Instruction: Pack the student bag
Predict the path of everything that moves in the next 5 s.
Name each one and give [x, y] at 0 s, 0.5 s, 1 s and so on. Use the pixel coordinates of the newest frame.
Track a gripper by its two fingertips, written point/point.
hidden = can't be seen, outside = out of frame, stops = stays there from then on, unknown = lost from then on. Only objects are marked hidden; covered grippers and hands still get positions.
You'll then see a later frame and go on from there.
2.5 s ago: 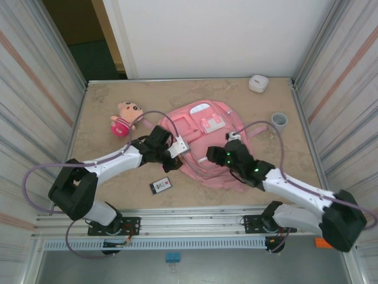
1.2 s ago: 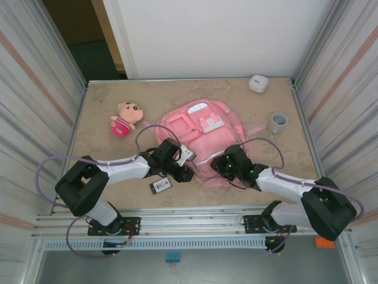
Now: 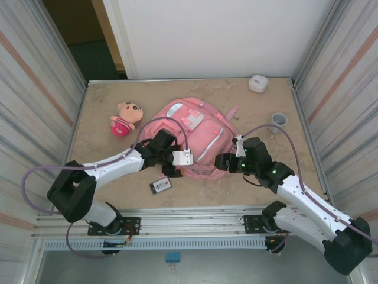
robot's left gripper: [183, 154]/[183, 171] [186, 157]/[186, 157] [187, 158]/[187, 158] [187, 158]/[187, 158] [187, 157]/[187, 157] [187, 156]/[188, 157] [184, 145]/[189, 160] [190, 139]/[192, 157] [193, 151]/[193, 152] [194, 150]/[194, 151] [197, 151]/[197, 152]
robot's right gripper: [214, 159]/[223, 160] [214, 162]/[223, 162] [205, 171]/[214, 171] [202, 165]/[212, 164] [202, 162]/[209, 161] [201, 159]/[201, 159] [199, 153]/[202, 152] [205, 157]/[212, 156] [203, 161]/[211, 161] [194, 166]/[202, 166] [199, 169]/[209, 170]

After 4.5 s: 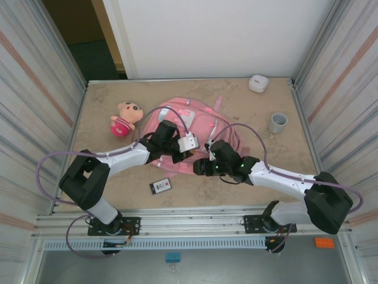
robot's left gripper: [194, 150]/[194, 151] [197, 151]/[197, 152] [197, 151]/[197, 152] [196, 150]/[196, 151] [171, 145]/[182, 151] [154, 153]/[168, 151] [159, 138]/[171, 134] [173, 164]/[180, 157] [182, 158]/[182, 158] [170, 155]/[171, 155] [173, 156]/[173, 156]
robot's right gripper: [194, 166]/[202, 166] [199, 169]/[209, 169] [203, 164]/[203, 164] [221, 160]/[221, 160] [216, 165]/[216, 165] [205, 172]/[206, 172] [194, 169]/[195, 169] [194, 170]/[194, 170] [197, 170]/[197, 170] [207, 169]/[211, 169] [178, 175]/[187, 175]

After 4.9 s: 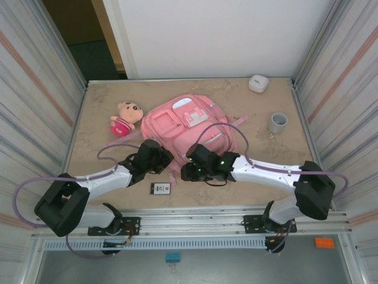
pink backpack: [190, 136] [190, 136] [190, 136] [190, 136] [188, 136] [185, 137] [184, 139] [182, 140] stops
robot's left gripper: [173, 156]/[173, 156] [173, 155]/[173, 155] [172, 155]/[172, 155] [172, 156]/[172, 156] [170, 155]/[170, 155] [162, 153]/[162, 153] [157, 143]/[169, 147] [181, 152]/[184, 169] [184, 159]/[185, 162] [182, 160]/[183, 163] [179, 156]/[180, 160]
robot's right gripper: [183, 174]/[191, 174] [179, 177]/[189, 177] [183, 175]/[184, 175] [191, 172]/[191, 172] [193, 171]/[194, 171] [207, 168]/[207, 168] [197, 170]/[197, 170] [197, 170]/[197, 170] [204, 166]/[204, 166] [198, 169]/[202, 168] [208, 160]/[208, 160]

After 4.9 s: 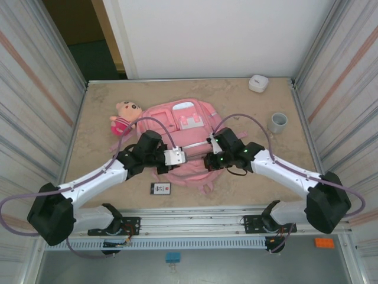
pink backpack: [182, 142] [182, 142] [182, 141] [182, 141] [182, 142] [181, 144] [178, 147] [179, 149] [181, 152] stops
robot's left gripper: [181, 158]/[181, 161] [180, 150]/[182, 167] [189, 158]/[190, 168] [190, 161]/[190, 163] [188, 159]/[189, 160] [180, 156]/[180, 158] [191, 154]/[192, 173] [195, 162]/[195, 162] [190, 168]/[190, 168] [189, 168]/[188, 178] [179, 159]/[180, 173]
robot's right gripper: [206, 162]/[206, 162] [203, 167]/[203, 167] [209, 161]/[215, 160] [205, 163]/[214, 163] [206, 162]/[207, 162] [212, 157]/[212, 157] [202, 165]/[203, 165] [208, 163]/[209, 163] [217, 151]/[218, 151] [216, 145]/[221, 144] [215, 152]/[223, 146]

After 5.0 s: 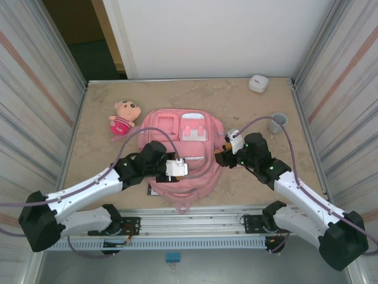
pink backpack: [182, 153] [183, 153] [181, 154] [182, 153] [183, 152] [183, 152] [183, 151] [183, 151] [182, 150] [182, 150] [191, 151]
robot's left gripper: [179, 159]/[180, 173] [176, 163]/[176, 163] [172, 162]/[173, 162] [174, 159]/[174, 159] [179, 155]/[179, 155] [180, 156]/[180, 156] [180, 157]/[181, 159] [179, 162]/[187, 170] [181, 164]/[191, 170] [192, 161]/[193, 162] [174, 164]/[174, 164]
robot's right gripper: [215, 152]/[223, 146] [209, 156]/[218, 146] [199, 160]/[203, 150] [202, 159]/[202, 159] [190, 164]/[193, 159] [199, 146]/[206, 150] [199, 147]/[200, 148] [200, 147]/[200, 147] [199, 147]/[200, 148] [199, 148]/[200, 148] [215, 144]/[216, 145]

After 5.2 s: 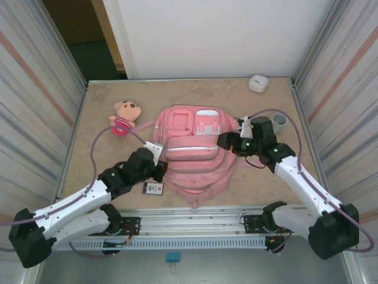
black card holder with white label: [153, 188] [153, 188] [153, 188] [153, 188] [153, 188] [154, 187] [153, 183] [152, 177] [152, 177] [151, 178] [152, 182]
robot's left gripper: [167, 163]/[167, 163] [173, 163]/[173, 163] [164, 157]/[164, 157] [158, 144]/[166, 146] [142, 164]/[154, 159] [144, 190]/[153, 181] [149, 181]/[157, 172] [128, 166]/[138, 152] [114, 168]/[123, 153] [116, 166]/[125, 151] [116, 165]/[125, 151]
robot's right gripper: [216, 140]/[224, 144] [189, 164]/[197, 150] [188, 155]/[188, 154] [193, 148]/[194, 148] [193, 150]/[198, 139] [182, 172]/[185, 157] [174, 185]/[177, 169] [157, 188]/[160, 171] [145, 187]/[148, 171] [143, 182]/[145, 169] [152, 197]/[152, 182]

